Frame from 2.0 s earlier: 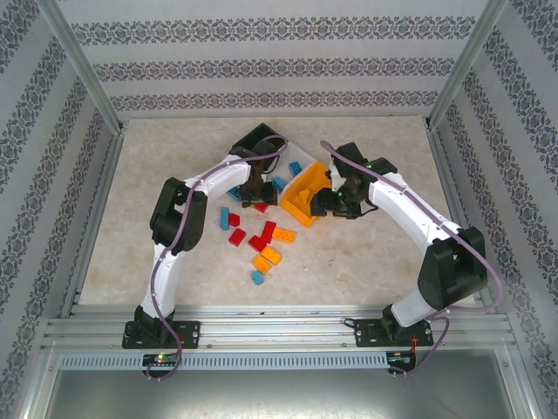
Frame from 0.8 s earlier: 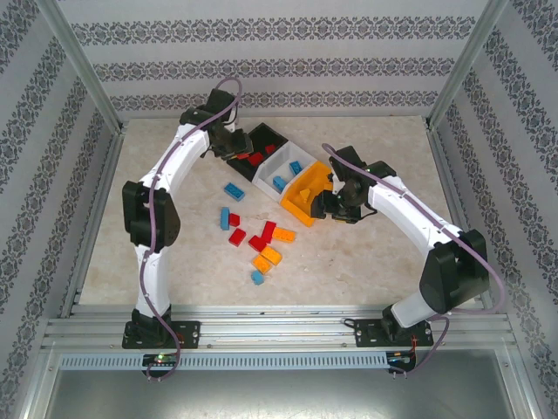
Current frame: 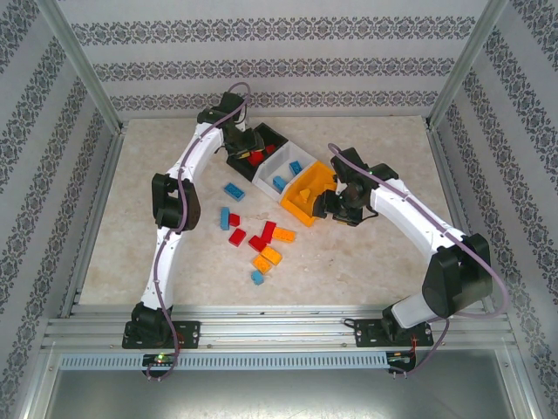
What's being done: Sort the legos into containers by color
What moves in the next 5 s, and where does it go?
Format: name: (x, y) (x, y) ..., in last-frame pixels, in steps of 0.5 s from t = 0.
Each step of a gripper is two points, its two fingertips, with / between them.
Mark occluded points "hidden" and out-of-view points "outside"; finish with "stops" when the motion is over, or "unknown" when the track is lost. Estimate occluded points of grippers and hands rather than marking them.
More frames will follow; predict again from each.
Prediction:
long red lego brick: (269, 231) (269, 231) (269, 231) (269, 231) (269, 230) (269, 229) (269, 228) (268, 170) (265, 144) (260, 141) (252, 149)
robot's left gripper: (247, 154)/(258, 149) (245, 154)/(259, 148) (209, 174)/(228, 169) (204, 213)/(221, 205) (198, 216)/(215, 207) (197, 224)/(213, 215) (199, 224)/(215, 215) (202, 223)/(217, 214) (206, 217)/(221, 209) stops
robot's right gripper: (318, 215)/(338, 221) (313, 213)/(333, 219) (275, 212)/(294, 212) (261, 225)/(280, 223) (263, 229)/(282, 228) (259, 236)/(277, 234) (266, 231)/(275, 230) (264, 163)/(273, 166) (266, 141)/(273, 147) (259, 134)/(265, 141) (253, 134)/(262, 145)

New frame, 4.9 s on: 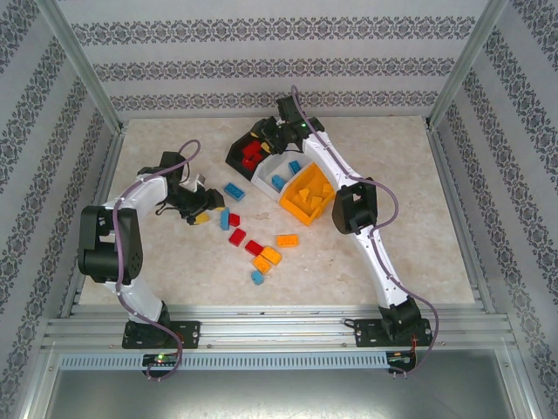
red lego brick: (254, 248) (254, 248) (254, 248) (254, 248) (254, 248) (254, 248) (254, 248) (258, 237) (265, 185) (263, 146) (255, 140)
robot's left gripper: (209, 218)/(223, 209) (209, 218)/(224, 209) (209, 218)/(223, 208) (207, 220)/(222, 211) (207, 221)/(221, 212) (194, 226)/(214, 216) (191, 226)/(211, 215) (191, 226)/(211, 215) (191, 226)/(212, 215) (195, 226)/(215, 214) (196, 227)/(216, 214)
robot's right gripper: (254, 134)/(263, 145) (252, 134)/(261, 146) (238, 130)/(251, 140) (255, 182)/(274, 184) (250, 235)/(269, 231) (242, 248)/(262, 239) (244, 249)/(262, 240) (253, 248)/(263, 243) (252, 196)/(262, 196) (260, 136)/(267, 143) (253, 121)/(262, 135)

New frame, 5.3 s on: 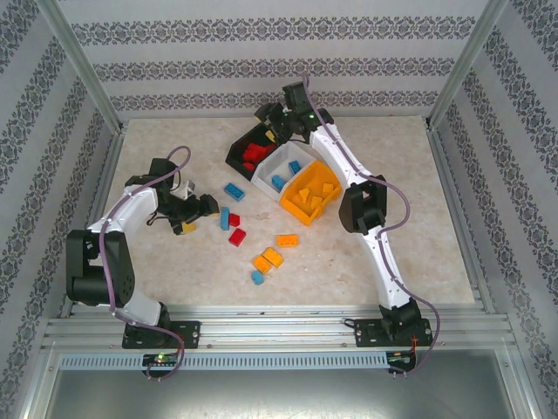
long orange lego brick: (288, 240) (288, 240) (288, 240) (287, 240) (286, 241) (287, 227) (302, 196) (310, 186) (308, 194) (306, 200) hidden
robot's left gripper: (196, 227)/(217, 215) (196, 227)/(221, 215) (203, 228)/(228, 218) stops
robot's right gripper: (258, 119)/(267, 133) (257, 142)/(273, 152) (272, 236)/(295, 239) (275, 235)/(299, 238) (275, 239)/(297, 241) (277, 234)/(294, 236) (294, 183)/(311, 189) (307, 178)/(326, 184) (306, 178)/(328, 185) (295, 179)/(318, 184) (258, 239)/(281, 235)

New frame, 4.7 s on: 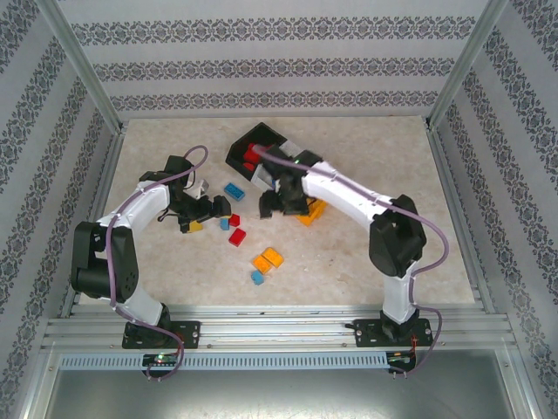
orange lego brick: (273, 257) (273, 257) (273, 257) (276, 257) (280, 257) (283, 257) (288, 255) (286, 212) hidden hidden hidden
robot's right gripper: (270, 214)/(294, 214) (259, 243)/(281, 238) (265, 248)/(286, 242) (272, 247)/(291, 242) (281, 248)/(300, 244) (271, 253)/(291, 250) (282, 259)/(294, 257) (281, 214)/(290, 214) (309, 187)/(318, 190) (306, 181)/(323, 185) (281, 194)/(301, 196)

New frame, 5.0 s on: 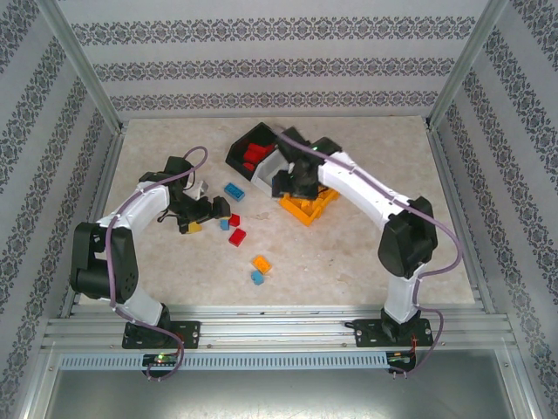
orange lego brick: (262, 264) (262, 264) (263, 265) (268, 269) (273, 270) (283, 261) (305, 215) (317, 194) (316, 199) hidden hidden
robot's left gripper: (202, 228)/(227, 218) (185, 226)/(213, 216) (185, 228)/(212, 217) (186, 228)/(213, 217) (187, 230)/(213, 219) (187, 230)/(214, 219) (189, 230)/(215, 219) (206, 228)/(233, 224) (229, 238)/(250, 243) (227, 239)/(245, 245) (232, 240)/(240, 243)
robot's right gripper: (280, 195)/(300, 197) (251, 250)/(270, 245) (254, 263)/(272, 257) (259, 267)/(276, 261) (265, 271)/(283, 265) (277, 266)/(285, 264) (300, 193)/(310, 194) (313, 185)/(327, 187) (308, 182)/(327, 185) (307, 204)/(326, 208) (308, 209)/(327, 213)

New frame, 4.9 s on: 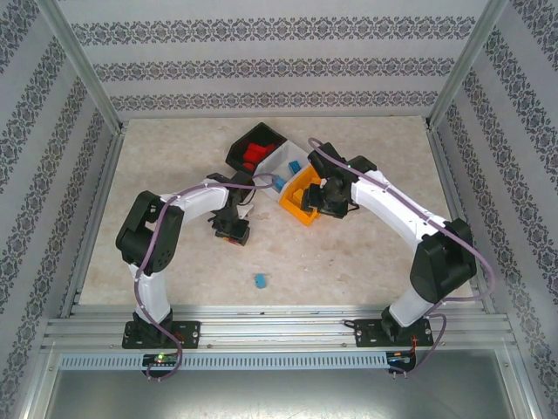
red lego brick: (235, 237) (242, 204) (249, 171) (263, 151) (271, 145) (271, 145) (271, 145) hidden hidden hidden (271, 145)
small blue lego brick: (260, 281) (260, 281) (260, 281) (260, 281) (260, 281) (261, 281) (262, 281) (271, 230) (275, 196) (274, 185) (273, 175)
robot's left gripper: (230, 240)/(239, 244) (242, 212)/(251, 214) (244, 166)/(252, 163) (255, 148)/(266, 141) (233, 166)/(249, 158) (192, 194)/(209, 184) (190, 201)/(206, 191) (190, 199)/(208, 189) (197, 203)/(217, 194) (216, 214)/(236, 208) (223, 213)/(244, 208)
robot's right gripper: (308, 209)/(327, 213) (308, 210)/(327, 215) (297, 207)/(315, 212) (288, 216)/(306, 218) (264, 240)/(285, 238) (257, 280)/(278, 271) (258, 286)/(270, 280) (264, 267)/(272, 264) (277, 162)/(285, 164) (289, 153)/(296, 156) (286, 152)/(297, 158)

